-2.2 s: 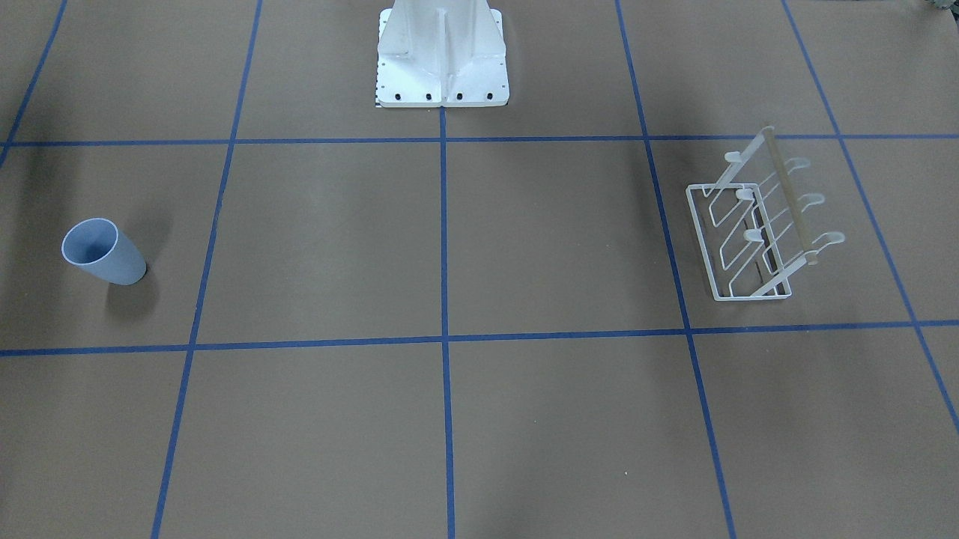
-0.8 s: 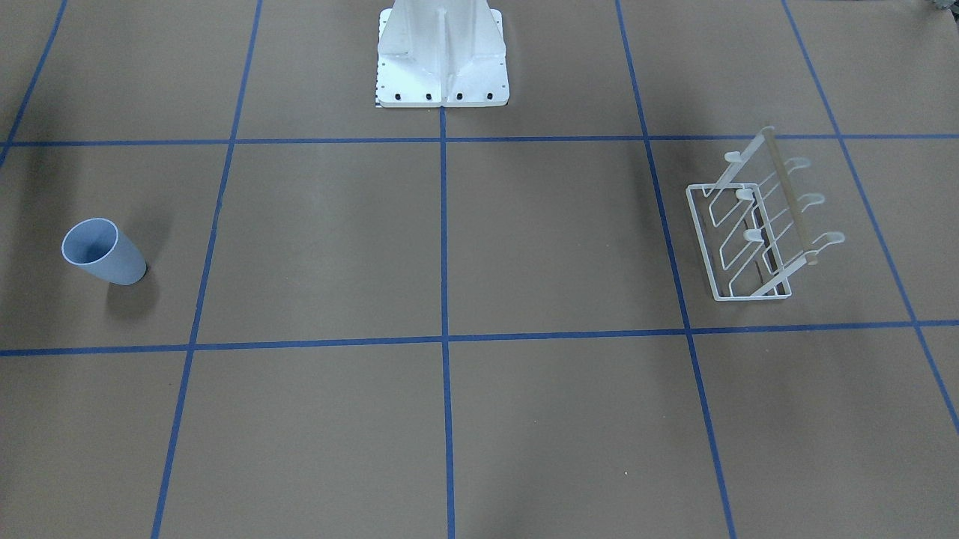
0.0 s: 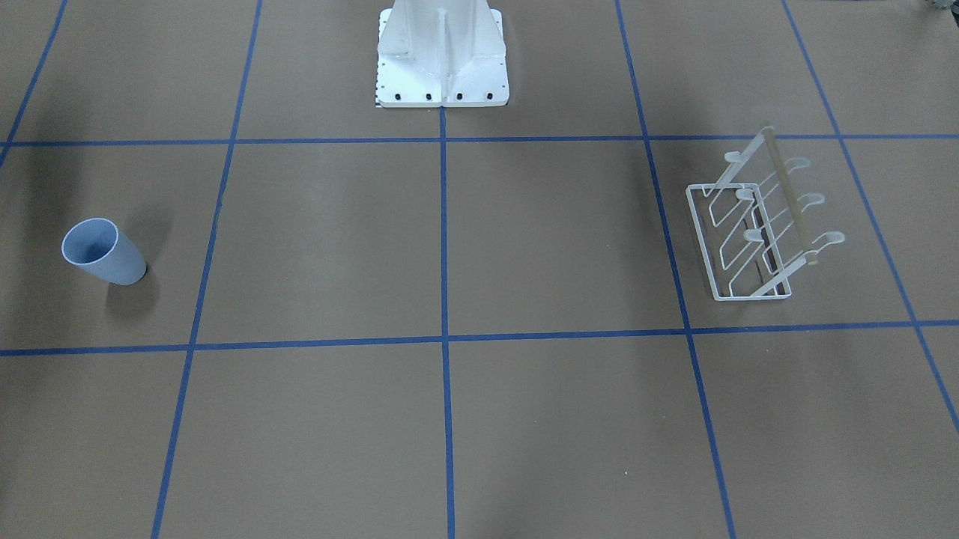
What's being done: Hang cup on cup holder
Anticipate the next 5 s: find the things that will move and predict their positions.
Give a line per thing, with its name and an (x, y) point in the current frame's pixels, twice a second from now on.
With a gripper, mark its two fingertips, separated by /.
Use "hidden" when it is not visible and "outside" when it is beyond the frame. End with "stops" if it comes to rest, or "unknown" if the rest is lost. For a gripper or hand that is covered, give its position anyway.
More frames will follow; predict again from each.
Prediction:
light blue cup: (105, 252) (105, 252) (105, 252) (105, 252) (105, 252) (105, 252) (111, 249) (139, 237) (184, 216) (233, 193) (277, 157)
robot's left gripper: outside outside outside outside outside outside outside outside outside outside (958, 183)/(919, 148)
robot's right gripper: outside (16, 249)/outside (66, 262)/(4, 280) (82, 256)/(24, 276) (97, 250)/(41, 270) (109, 246)/(56, 265) (96, 251)/(78, 258) (108, 243)/(106, 244) (157, 248)/(155, 249) (196, 221)/(194, 223) (263, 163)/(262, 166)

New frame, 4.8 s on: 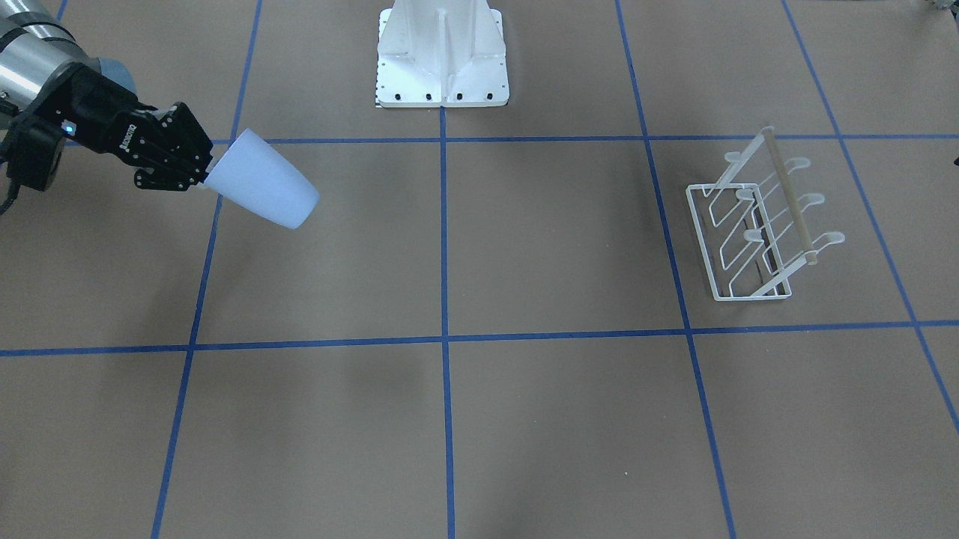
light blue cup: (262, 180) (299, 122) (336, 64) (362, 31) (376, 20) (391, 9) (400, 3) (402, 3) (405, 3) stops
robot's left gripper: outside/(952, 168) (893, 166)/(860, 117) (778, 115)/(766, 47) (631, 73)/outside (530, 48)/outside (491, 33)/outside (450, 10)/outside (441, 7)/outside (434, 1)/outside outside outside
robot's right gripper: (240, 189)/(239, 191) (293, 132)/(292, 134) (333, 81)/(333, 84) (356, 39)/(356, 42) (377, 15)/(378, 18) (385, 8)/(385, 12) (389, 9)/(389, 13) (393, 9)/(393, 13) (393, 7)/(394, 11) outside/(401, 10) outside/(388, 24)

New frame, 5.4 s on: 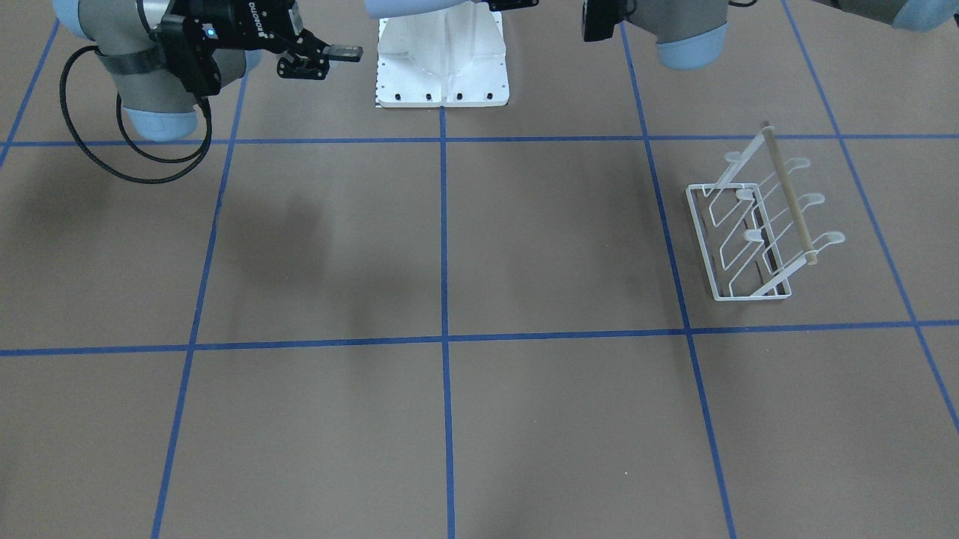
light blue cup: (415, 3) (481, 48) (546, 93) (622, 136) (706, 178) (766, 205) (810, 222) (788, 226) (775, 230) (770, 235) (762, 239)
robot's left gripper: outside (466, 11)/outside (557, 79)/(539, 42) (677, 149)/(656, 126) (753, 173)/(720, 159) (813, 195)/(768, 188) (850, 203)/(797, 201) (818, 208)/(767, 205) (805, 211)/(756, 208) (800, 215)/(752, 212) (794, 224)/(747, 222)
robot's right gripper: outside/(362, 53) (310, 25)/(318, 95) (214, 155)/(192, 207) (89, 275)/(34, 299) (9, 296)/outside outside outside stops

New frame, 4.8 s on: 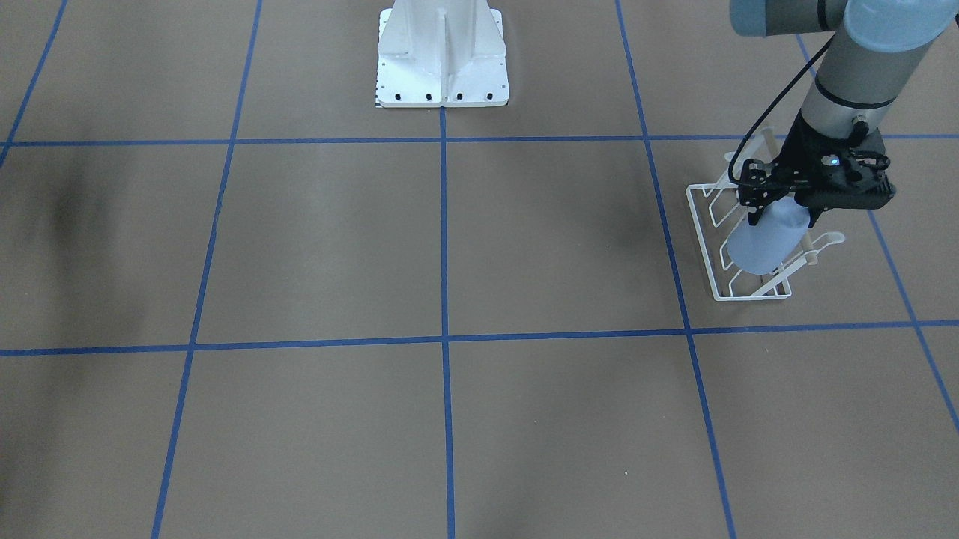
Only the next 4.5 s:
light blue cup: (767, 238) (755, 241) (743, 245) (734, 247) stops
robot's left gripper: (797, 220)/(748, 219) (788, 224)/(742, 223) (798, 221)/(737, 218) (821, 218)/(754, 212) (937, 221)/(866, 215) outside outside outside stops

